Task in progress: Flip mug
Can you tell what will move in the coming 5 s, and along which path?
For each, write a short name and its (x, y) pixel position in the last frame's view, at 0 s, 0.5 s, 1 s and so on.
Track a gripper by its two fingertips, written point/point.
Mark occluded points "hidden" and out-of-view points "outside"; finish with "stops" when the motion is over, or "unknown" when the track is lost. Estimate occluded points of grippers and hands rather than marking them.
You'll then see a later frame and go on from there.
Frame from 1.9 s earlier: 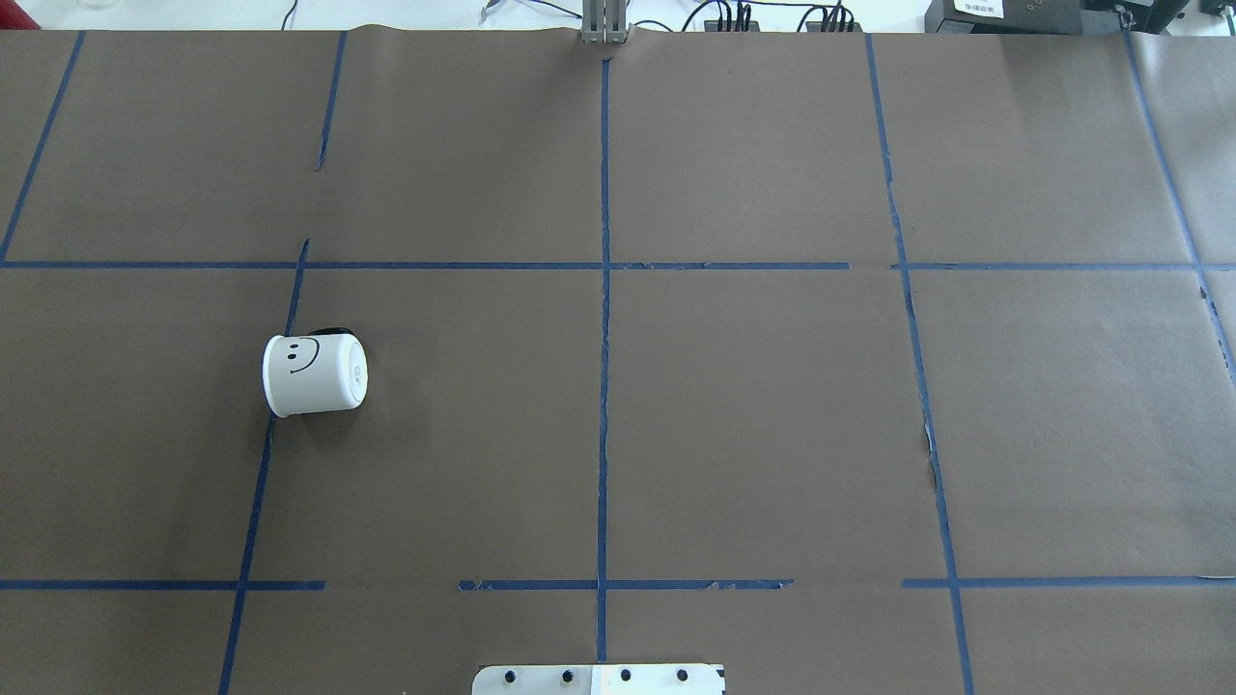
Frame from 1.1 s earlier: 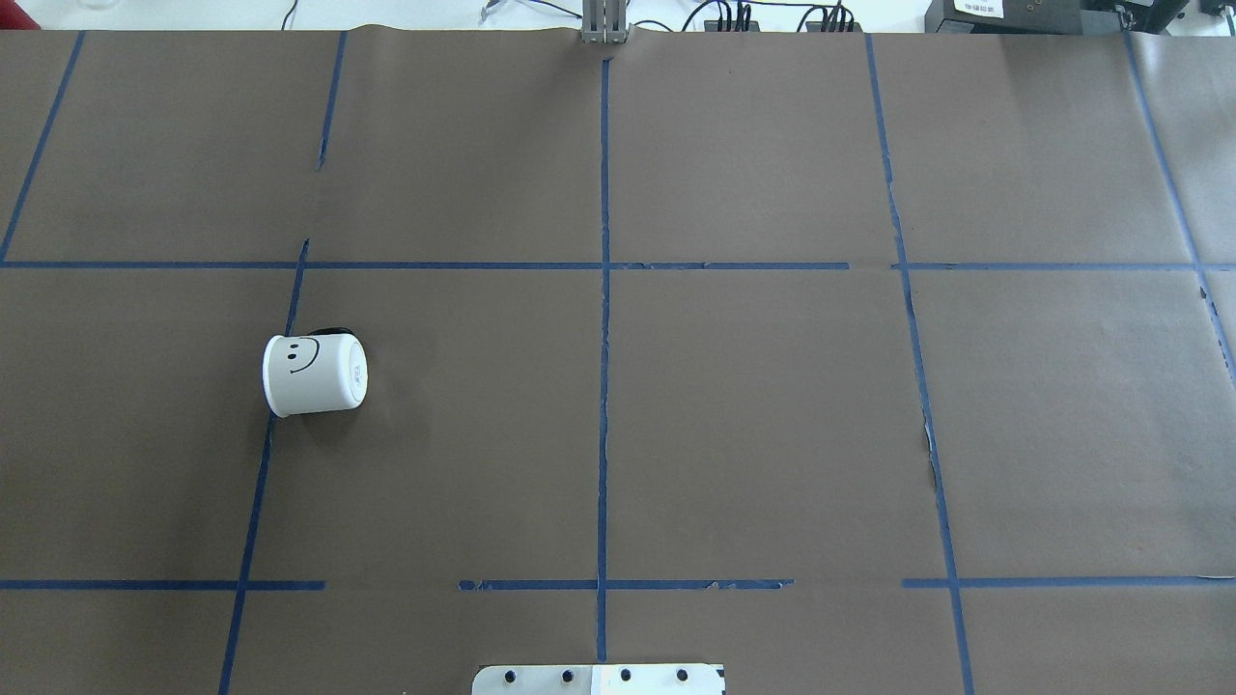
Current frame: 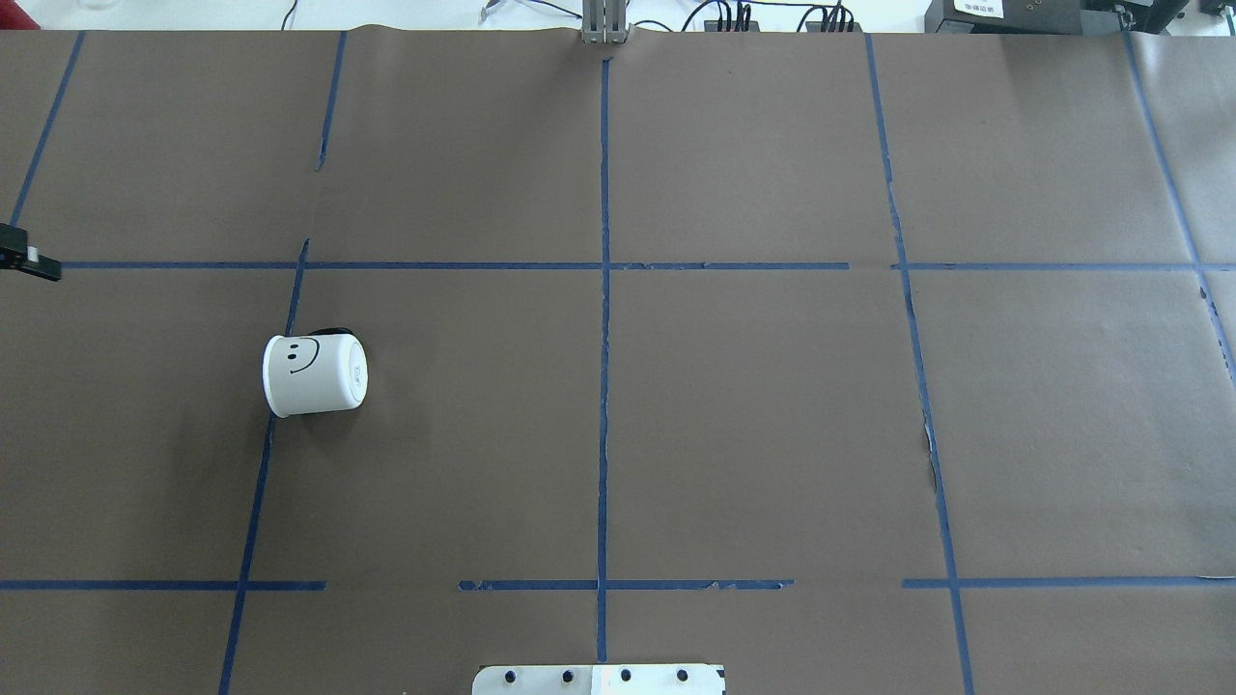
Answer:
white smiley mug with black handle: (315, 373) (315, 373) (315, 373) (316, 373) (321, 373) (321, 373) (321, 373) (321, 370) (335, 354) (371, 336) (454, 300)
robot's left gripper: outside/(49, 275) (116, 355)/(147, 314) (157, 379)/(164, 336) (247, 377)/(245, 339) (264, 393)/(267, 365) (277, 388)/(282, 361) (304, 367)/(308, 340) (314, 358)/(318, 337) (323, 344)/(323, 342) (348, 325)/(348, 323) (481, 267)/(483, 265)

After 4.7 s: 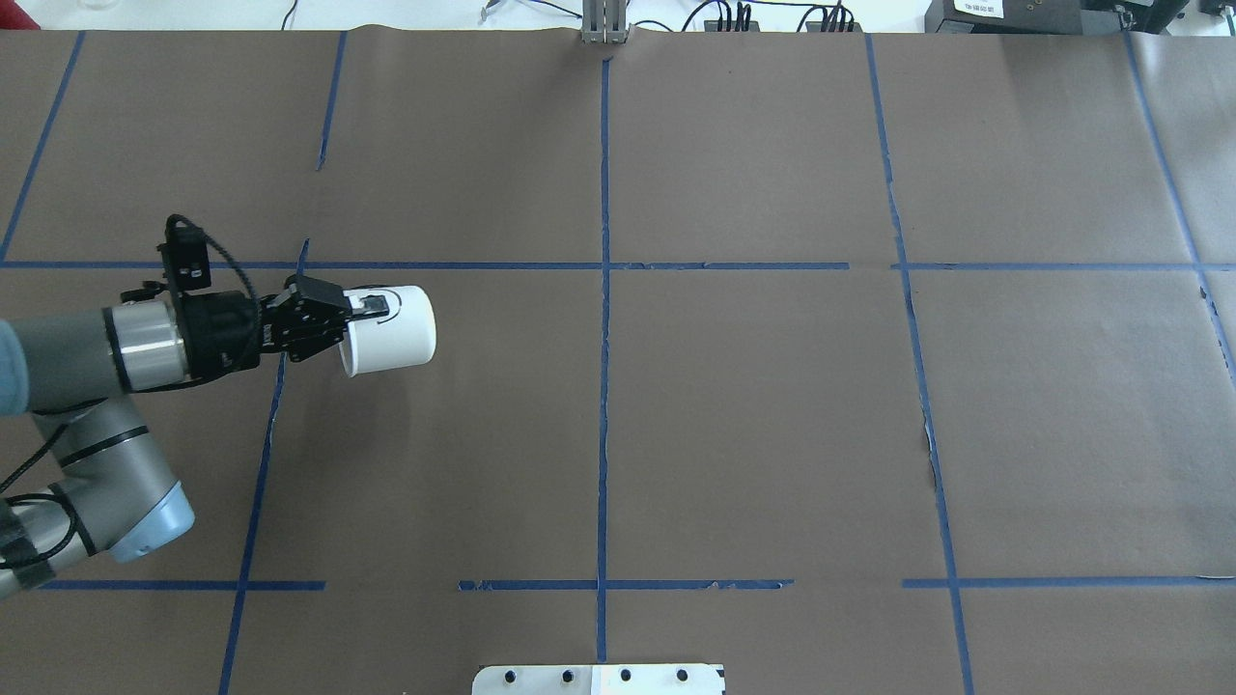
white smiley mug with black handle: (386, 328) (497, 284) (570, 277) (588, 297) (591, 319) (592, 333) (589, 346) stops
robot's left gripper: (389, 307)/(390, 305) (531, 250)/(533, 247) (602, 247)/(605, 245) (617, 278)/(620, 276) (621, 308)/(624, 307) (625, 326)/(628, 325) (621, 337)/(625, 336) (603, 343)/(641, 328) (573, 319)/(647, 295) (441, 244)/(525, 229) (167, 161)/(258, 172)

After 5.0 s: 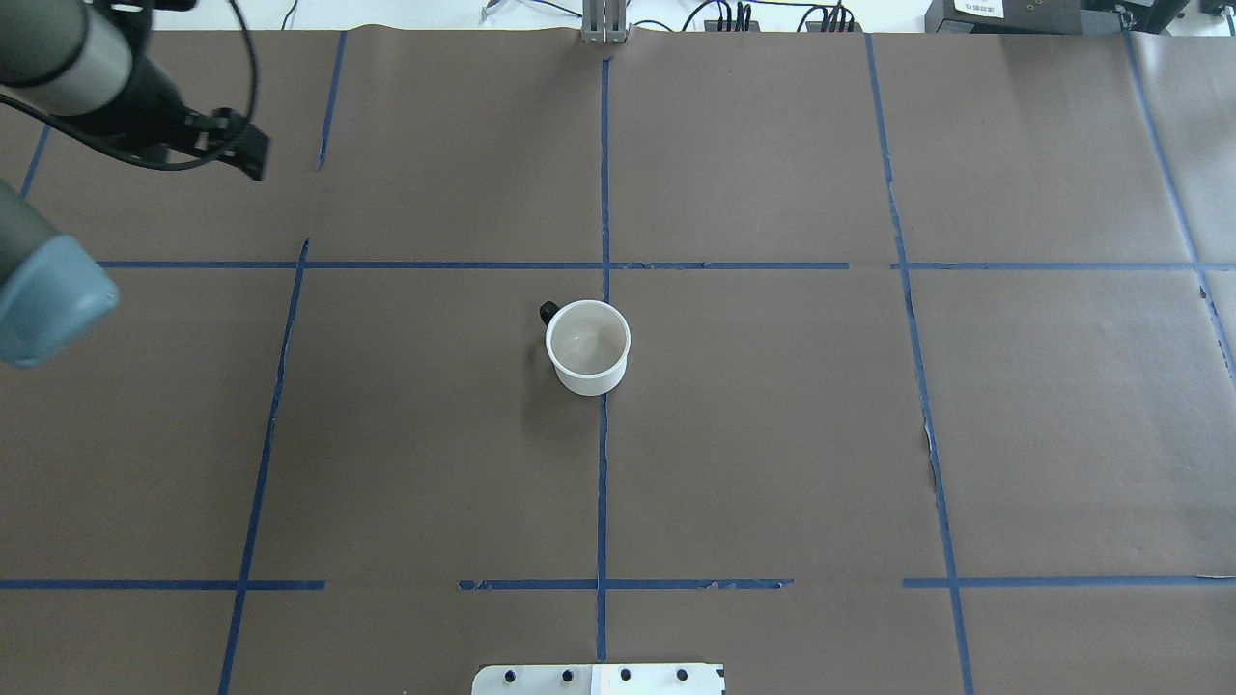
robot's left gripper: (167, 161)/(258, 172) outside outside outside outside outside outside outside outside stops

